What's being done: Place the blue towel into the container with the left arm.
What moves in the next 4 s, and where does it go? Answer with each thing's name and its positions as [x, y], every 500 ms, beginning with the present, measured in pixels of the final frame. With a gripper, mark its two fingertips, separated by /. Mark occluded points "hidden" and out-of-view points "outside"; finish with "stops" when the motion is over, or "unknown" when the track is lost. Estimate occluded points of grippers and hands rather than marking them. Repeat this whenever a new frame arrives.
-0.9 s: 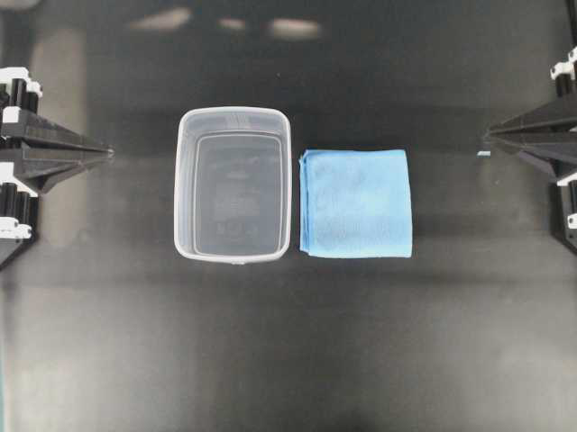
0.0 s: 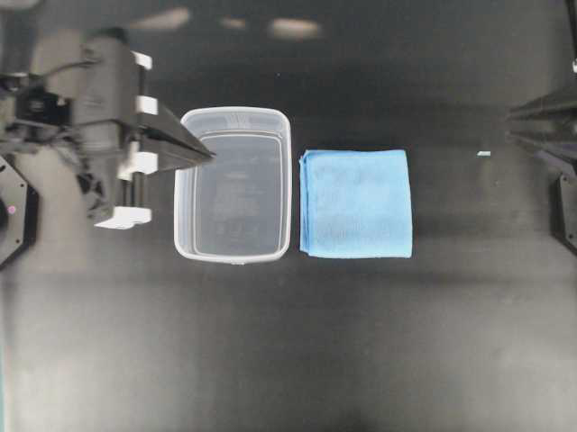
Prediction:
blue folded towel: [356, 204] [356, 204] [356, 204] [356, 204] [358, 202] [361, 196] [365, 189] [284, 164] [242, 167]
robot's left gripper: [211, 147]/[211, 155] [279, 123]/[281, 162] [344, 135]/[342, 202] [372, 163]/[369, 221] [353, 169]/[351, 224] [353, 200]/[352, 216] [373, 185]/[372, 195] [279, 144]/[279, 155] [226, 156]/[226, 166]
robot's right gripper: [516, 145]/[513, 107] [539, 162]/[531, 79] [543, 162]/[535, 80] [543, 163]/[535, 80] [545, 162]/[537, 79] [547, 161]/[539, 78] stops

